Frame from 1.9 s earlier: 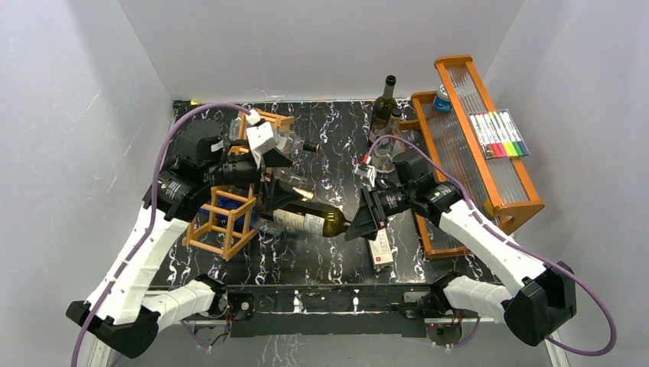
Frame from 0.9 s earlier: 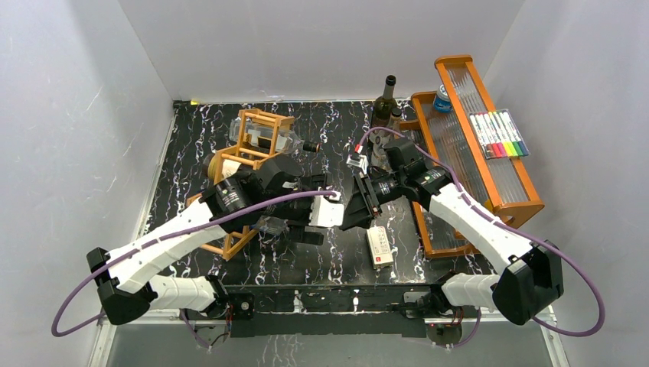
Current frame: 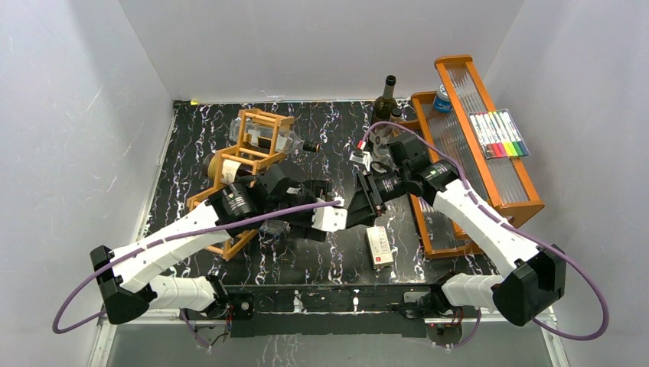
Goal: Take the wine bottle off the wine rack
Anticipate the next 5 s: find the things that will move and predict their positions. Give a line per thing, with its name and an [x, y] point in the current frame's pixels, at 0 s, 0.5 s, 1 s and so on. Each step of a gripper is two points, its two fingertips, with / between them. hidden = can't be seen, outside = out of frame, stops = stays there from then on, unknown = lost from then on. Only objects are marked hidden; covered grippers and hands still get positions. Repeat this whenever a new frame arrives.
green wine bottle with white label: [308, 212] [308, 211] [319, 208] [326, 208] [333, 208] [340, 209] [369, 189] [389, 167] [393, 161] stops
robot's left gripper: [324, 196]/[321, 225] [323, 198]/[322, 226] [333, 190]/[339, 218] [343, 186]/[357, 208] [346, 187]/[361, 207] [340, 183]/[360, 207] [321, 174]/[345, 198] [308, 171]/[334, 194] [300, 172]/[327, 194] stops
robot's right gripper: [341, 224]/[343, 225] [338, 202]/[350, 196] [360, 181]/[378, 166] [359, 166]/[379, 146] [344, 166]/[352, 157] [346, 163]/[352, 159] [378, 156]/[388, 154] [394, 142]/[405, 141] [399, 131]/[409, 131] [402, 131]/[413, 132] [394, 130]/[424, 133]

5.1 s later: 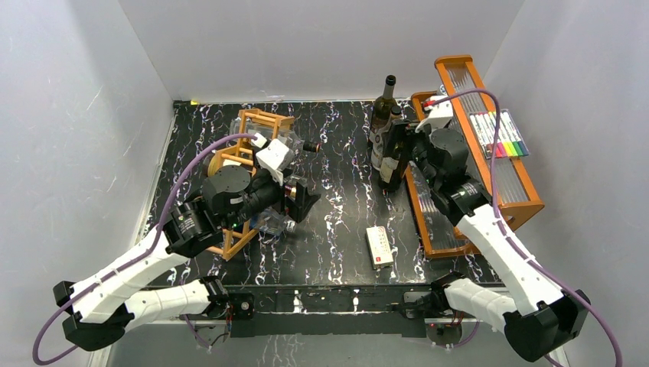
red wine bottle with gold foil: [250, 176] [250, 176] [250, 176] [250, 176] [250, 176] [248, 177] [245, 178] [252, 181] [270, 186] [283, 190] [294, 194]
robot's left gripper: [292, 171]/[320, 193] [281, 172]/[310, 193] [256, 173]/[288, 190] [259, 177]/[291, 193] [264, 178]/[295, 194] [262, 179]/[293, 195] [258, 180]/[290, 195] [259, 180]/[290, 196] [261, 181]/[292, 197] [264, 181]/[295, 197] [271, 180]/[301, 196]
robot's right gripper: [383, 133]/[415, 130] [342, 155]/[366, 142] [292, 194]/[310, 182] [282, 201]/[295, 193] [280, 203]/[288, 197] [276, 202]/[281, 199] [271, 204]/[276, 201] [286, 207]/[290, 203] [307, 213]/[310, 210] [322, 218]/[324, 216] [332, 219]/[335, 219]

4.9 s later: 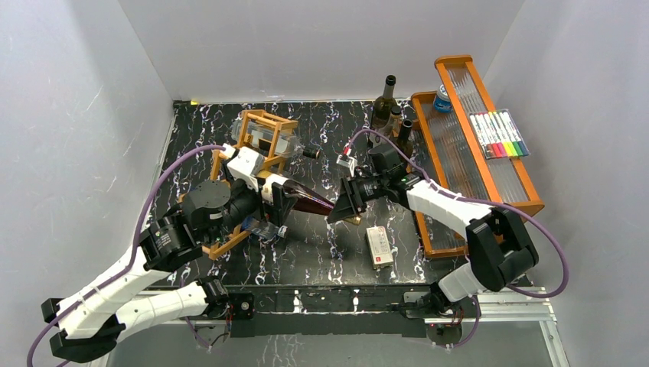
red wine bottle with gold foil: [292, 194] [305, 195] [314, 206] [320, 213] [324, 216] [325, 220] [327, 224] [326, 227] [322, 232] [318, 235] [317, 236]
robot's left gripper: [266, 180]/[297, 196] [280, 176]/[308, 200] [321, 186]/[330, 222] [348, 204]/[346, 239] [357, 211]/[355, 240] [359, 217]/[359, 236] [359, 216]/[360, 234] [354, 210]/[360, 226] [347, 204]/[356, 217] stops
robot's right gripper: [327, 219]/[330, 218] [339, 218]/[343, 219] [347, 228]/[353, 229] [353, 232]/[359, 233] [355, 234]/[361, 235] [355, 235]/[360, 237] [351, 226]/[363, 227] [358, 177]/[379, 174] [360, 177]/[383, 178] [349, 197]/[360, 199] [347, 202]/[354, 204]

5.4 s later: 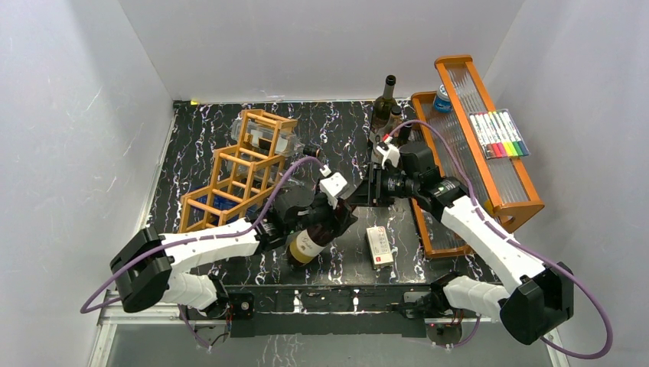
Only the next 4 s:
red wine bottle with gold foil: [317, 236] [331, 202] [341, 166] [346, 148] [352, 131] [354, 125] stops
robot's left gripper: [344, 202]/[358, 218] [321, 187]/[343, 211] [290, 187]/[317, 207] [285, 190]/[311, 208] [281, 189]/[308, 206] [279, 189]/[307, 206] [278, 188]/[305, 205] [269, 185]/[298, 200] [263, 187]/[291, 201]
robot's right gripper: [347, 200]/[355, 201] [348, 168]/[357, 166] [342, 131]/[353, 128] [345, 109]/[356, 105] [351, 98]/[362, 95] [351, 95]/[362, 93] [345, 74]/[374, 68] [314, 156]/[336, 145] [302, 156]/[321, 141]

